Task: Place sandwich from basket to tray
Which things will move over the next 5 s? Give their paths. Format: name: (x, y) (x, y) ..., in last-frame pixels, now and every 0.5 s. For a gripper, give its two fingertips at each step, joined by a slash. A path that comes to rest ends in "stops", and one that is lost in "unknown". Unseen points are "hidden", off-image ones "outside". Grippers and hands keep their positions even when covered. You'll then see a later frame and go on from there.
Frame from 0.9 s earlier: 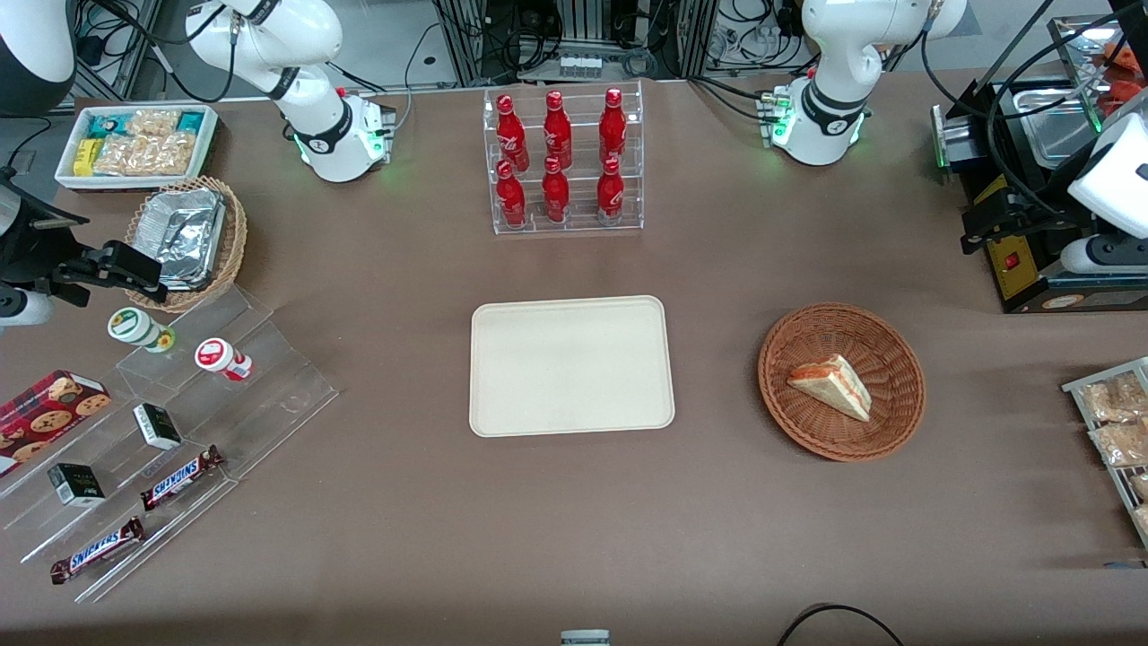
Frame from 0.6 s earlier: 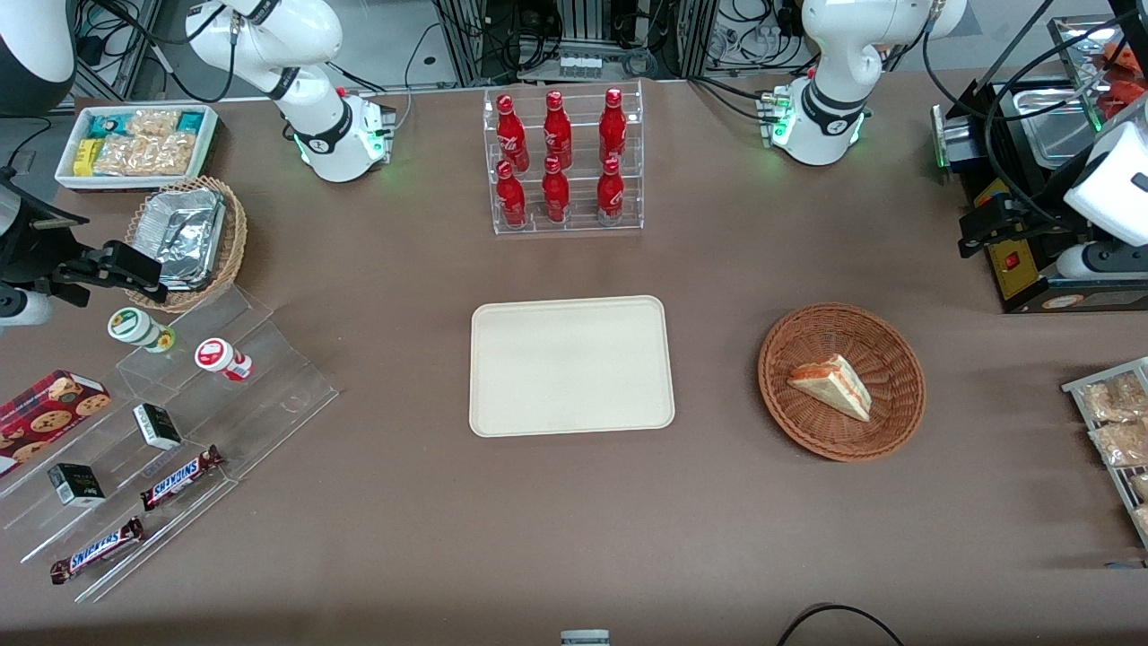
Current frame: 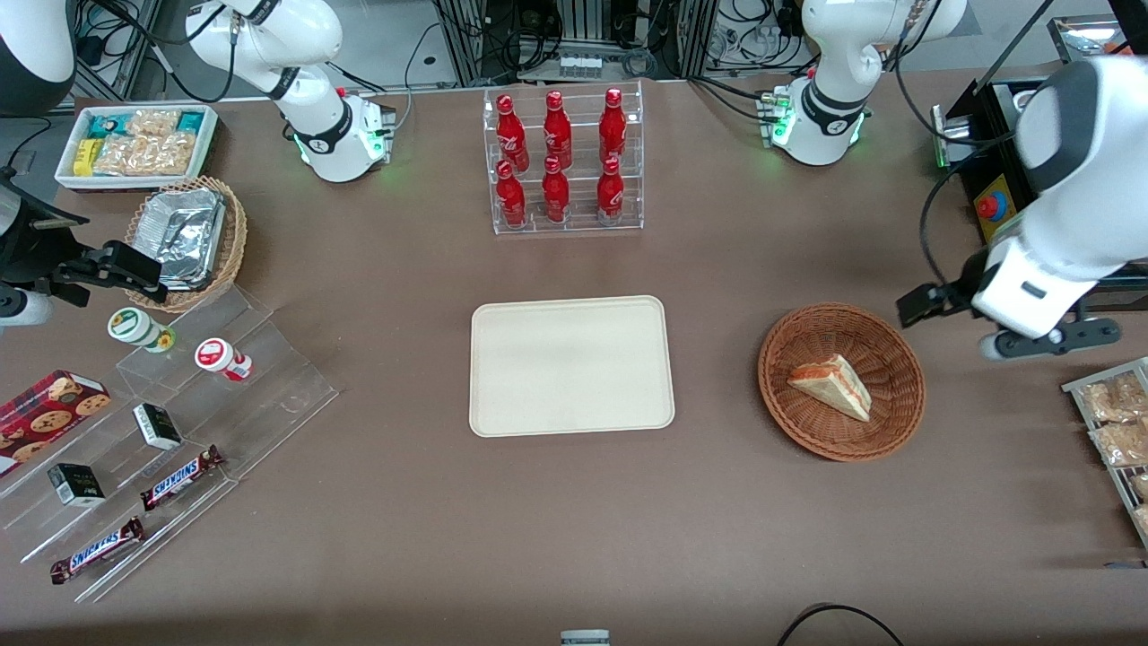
triangular sandwich: (832, 384) (832, 384) (832, 384) (832, 384) (832, 384) (832, 384) (838, 389) (809, 379) (711, 374) (648, 367) (598, 360)
gripper: (904, 322)/(968, 312) (851, 360)/(898, 335) (840, 376)/(871, 341) (830, 385)/(856, 349) (825, 390)/(848, 352) (823, 391)/(838, 364) (832, 391)/(838, 378) (813, 375)/(823, 361) (688, 354)/(703, 344) (600, 342)/(617, 336) (572, 333)/(586, 331)

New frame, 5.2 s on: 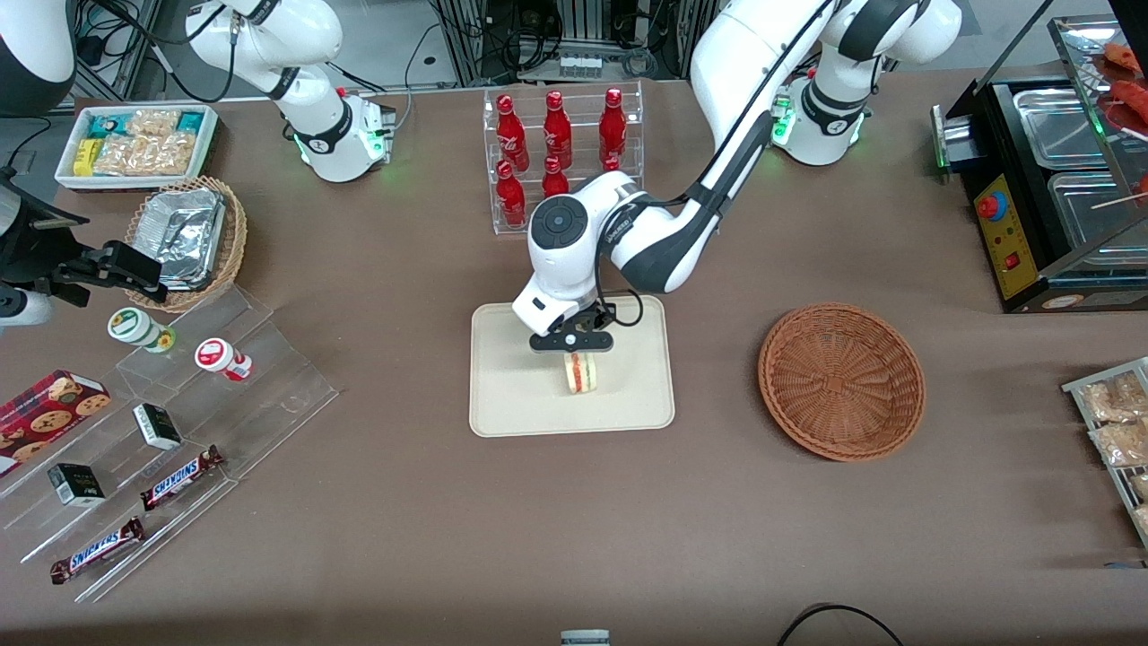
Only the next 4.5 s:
gripper: (571, 335)/(585, 334) (568, 339)/(581, 339) (561, 338)/(586, 339) (539, 336)/(588, 338) (569, 338)/(624, 332) (677, 347)/(737, 327) (785, 364)/(846, 341) (887, 328)/(953, 312) (935, 301)/(1005, 292) (946, 278)/(1017, 270)

